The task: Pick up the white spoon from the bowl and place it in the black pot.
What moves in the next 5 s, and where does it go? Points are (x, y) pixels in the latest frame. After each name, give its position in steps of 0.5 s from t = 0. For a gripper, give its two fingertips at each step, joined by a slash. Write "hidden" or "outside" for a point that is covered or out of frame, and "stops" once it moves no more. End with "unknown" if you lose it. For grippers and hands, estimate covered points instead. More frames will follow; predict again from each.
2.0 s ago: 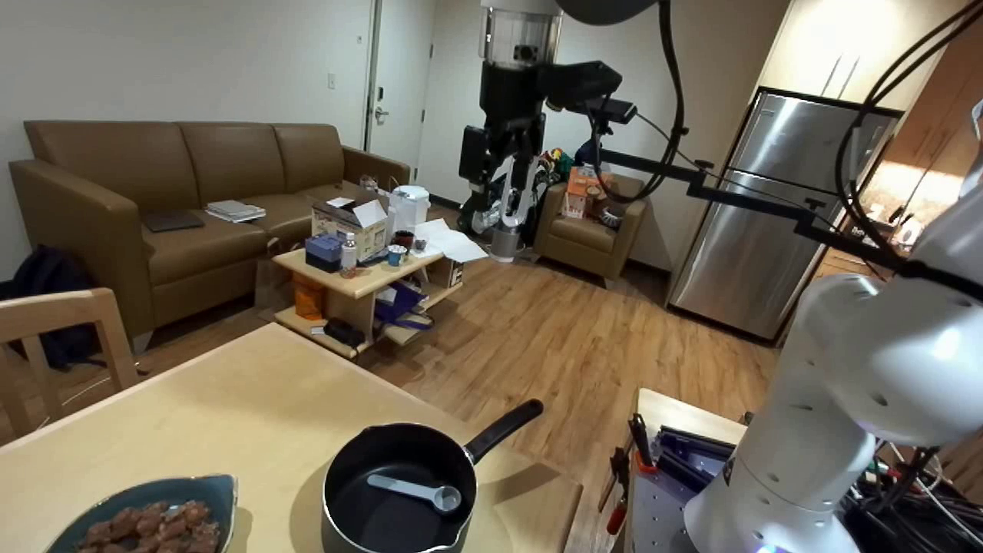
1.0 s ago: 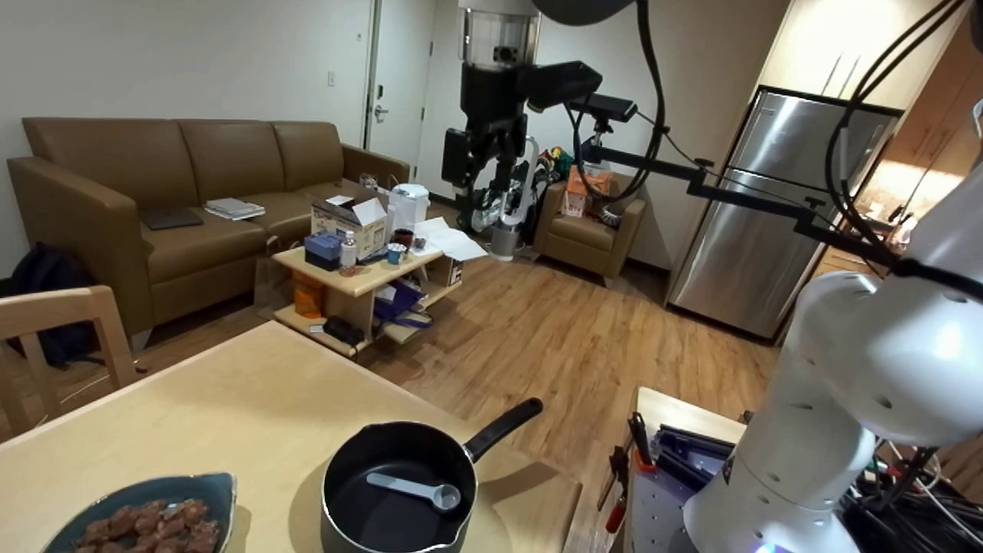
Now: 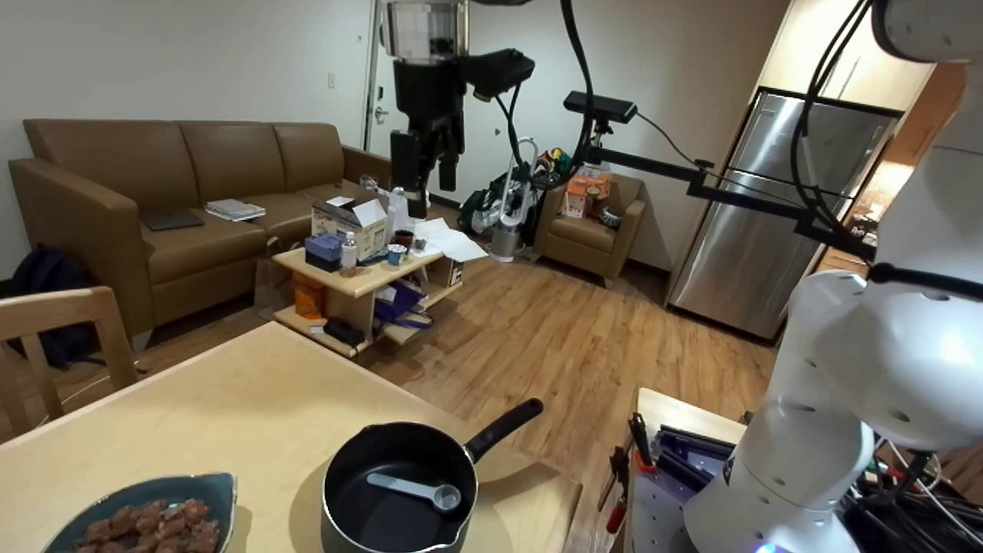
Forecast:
gripper: (447, 191)/(419, 216) (393, 214)/(381, 244) (368, 242)/(369, 275) (288, 270)/(306, 308) (210, 288)/(249, 322) (166, 301)/(223, 332) (91, 422)/(177, 432) (146, 454)/(235, 437) (123, 494)/(213, 479) outside outside

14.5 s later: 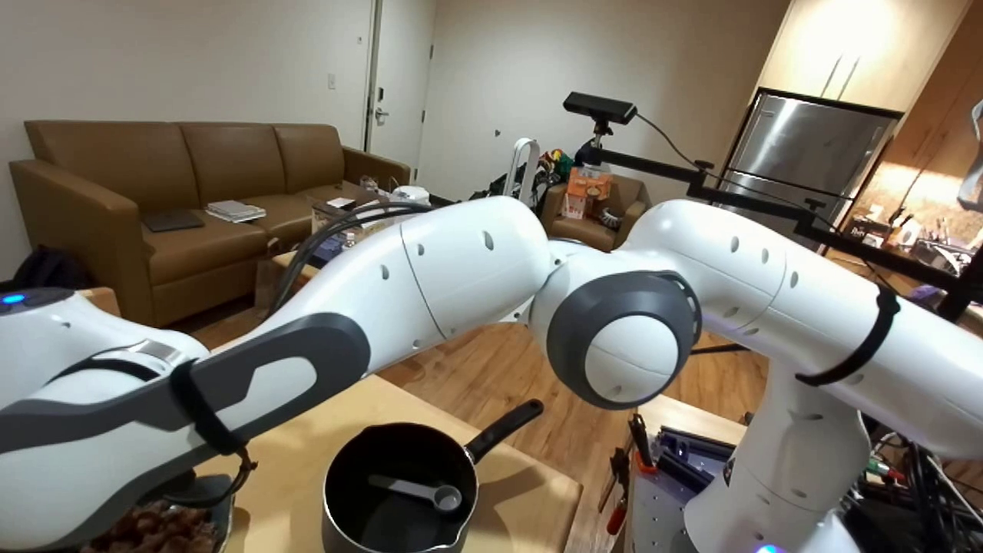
teal bowl with brown food: (143, 525) (135, 524) (126, 522) (118, 521) (109, 523) stops

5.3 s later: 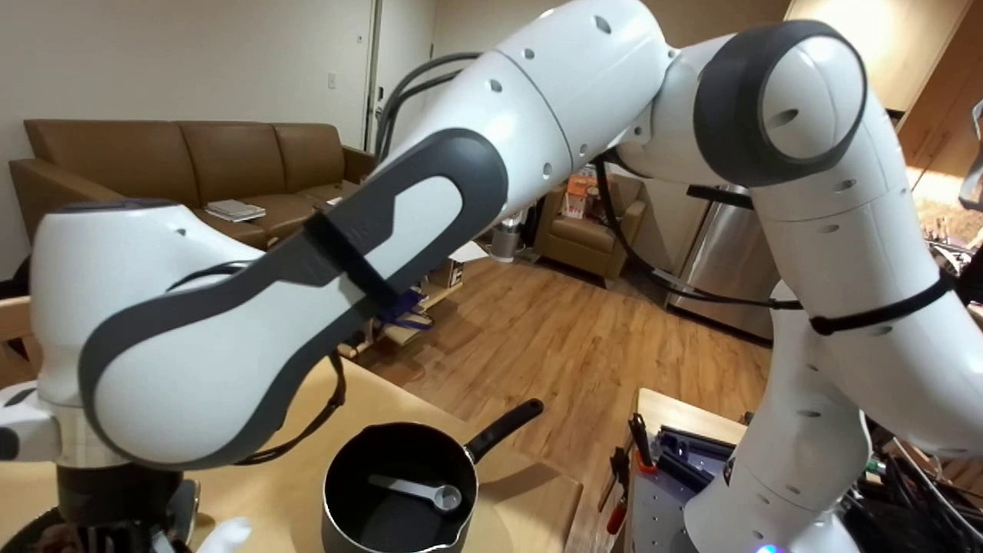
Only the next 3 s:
white plastic spoon: (215, 542) (301, 536) (311, 517) (321, 525) (344, 524) (369, 521) (394, 518)
gripper: outside outside (258, 549)/outside outside outside (327, 540)/(334, 551) (322, 490)/(347, 535)

